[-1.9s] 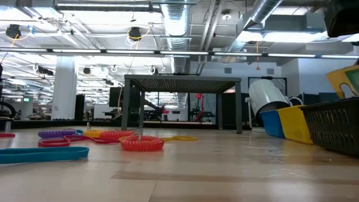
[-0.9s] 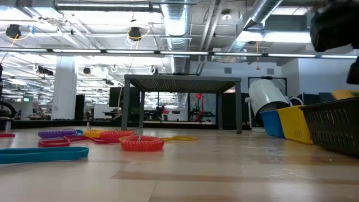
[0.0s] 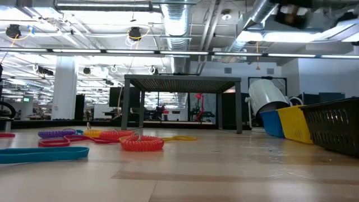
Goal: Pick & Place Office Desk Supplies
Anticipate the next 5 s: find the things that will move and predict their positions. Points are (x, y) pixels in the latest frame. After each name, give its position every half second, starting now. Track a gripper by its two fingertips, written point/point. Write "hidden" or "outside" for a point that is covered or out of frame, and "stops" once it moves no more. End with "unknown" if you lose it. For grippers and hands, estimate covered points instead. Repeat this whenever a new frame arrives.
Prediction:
red coil keychain: (142, 143) (142, 143) (142, 143) (142, 143) (142, 143) (146, 143) (162, 124) (200, 58) (261, 76) (291, 94) (297, 111)
robot's right gripper: outside/(271, 1) (194, 10)/(191, 25) (162, 74)/(158, 82) (150, 126)/(148, 129) (147, 138)/(144, 138) (151, 156)/(150, 155) (168, 112)/(168, 112) (203, 47)/(203, 47) (261, 67)/(261, 67) (287, 87)/(287, 87) (297, 105)/(297, 105)

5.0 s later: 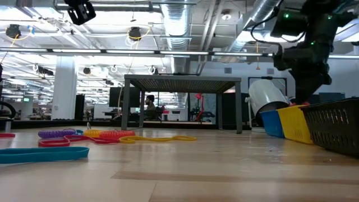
red coil keychain: (117, 135) (117, 135) (117, 135) (117, 135) (117, 135) (117, 135) (117, 135) (119, 135) (126, 135) (136, 95) hidden
robot's left gripper: outside outside (104, 5)/outside (119, 36)/(112, 24) (109, 86)/(99, 80) (128, 112)/(117, 108) (122, 135)/(110, 135) (124, 138)/(121, 138) (121, 139)/(121, 138) (137, 91)/(137, 91) outside
robot's right gripper: (297, 105)/(297, 105) (292, 108)/(293, 109) (289, 106)/(298, 111) (262, 52)/(267, 60) outside/(268, 7) outside/(263, 9) outside/(261, 2) outside/(260, 1) outside outside outside

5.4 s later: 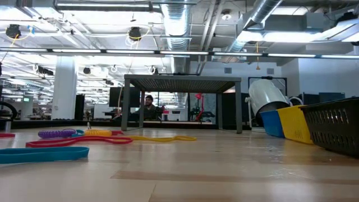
red coil keychain: hidden hidden hidden hidden hidden (268, 31) (289, 85) (294, 105) hidden hidden hidden
robot's left gripper: outside outside outside outside outside outside (114, 29)/(115, 22) (111, 43)/(112, 37) (111, 43)/(111, 37) (143, 32)/(143, 23) (168, 92)/(169, 86)
robot's right gripper: outside outside outside outside outside (272, 41)/(272, 42) (286, 89)/(286, 89) (289, 110)/(290, 111) (286, 112)/(293, 116) (261, 63)/(267, 73) (245, 20)/(247, 30)

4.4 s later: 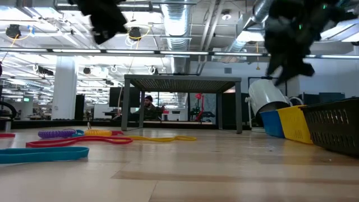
yellow rubber band: (156, 138) (156, 138) (156, 137) (158, 133) (160, 129) (164, 110) (170, 67) (183, 12) (178, 7) (179, 4) (226, 20)
robot's left gripper: (129, 31)/(129, 23) (156, 89)/(157, 83) (179, 122)/(181, 119) (170, 146)/(170, 147) (171, 141)/(171, 141) (174, 85)/(174, 85) (176, 35)/(176, 35) outside outside outside outside
robot's right gripper: (265, 77)/(273, 86) (245, 20)/(247, 30) (242, 17)/(243, 27) (245, 11)/(246, 22) outside/(242, 8) outside/(241, 7) outside/(237, 0) outside/(198, 9) outside/(177, 1) outside outside

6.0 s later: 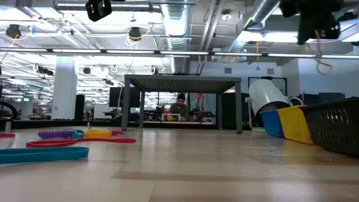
yellow rubber band: (319, 52) (321, 74) (323, 97) hidden hidden hidden hidden hidden hidden hidden hidden
robot's left gripper: (124, 1)/outside (120, 35)/(120, 30) (117, 49)/(117, 44) (110, 53)/(110, 48) (101, 95)/(96, 94) (98, 119)/(91, 117) (106, 122)/(95, 120) (107, 136)/(99, 138) (111, 123)/(105, 124) (100, 124)/(94, 124) (98, 135)/(98, 136)
robot's right gripper: (298, 45)/(298, 45) (320, 82)/(320, 82) (320, 93)/(321, 94) (321, 87)/(329, 99) (302, 66)/(308, 80) (288, 24)/(290, 38) (287, 20)/(288, 33) (285, 9)/(286, 24) (290, 7)/(291, 22) (290, 6)/(290, 21) outside/(286, 13)

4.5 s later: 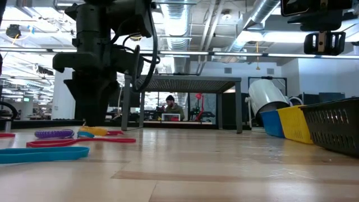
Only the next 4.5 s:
yellow coil keychain: (93, 131) (94, 133) (97, 129) (117, 98) (158, 17) hidden hidden hidden hidden hidden
robot's left gripper: (100, 124)/(94, 124) (98, 135)/(98, 136) (98, 136)/(98, 136) (121, 94)/(121, 94) outside outside outside outside outside outside
robot's right gripper: (290, 6)/(290, 21) outside/(286, 13) outside/(286, 13) outside/(273, 0) outside outside outside outside outside outside

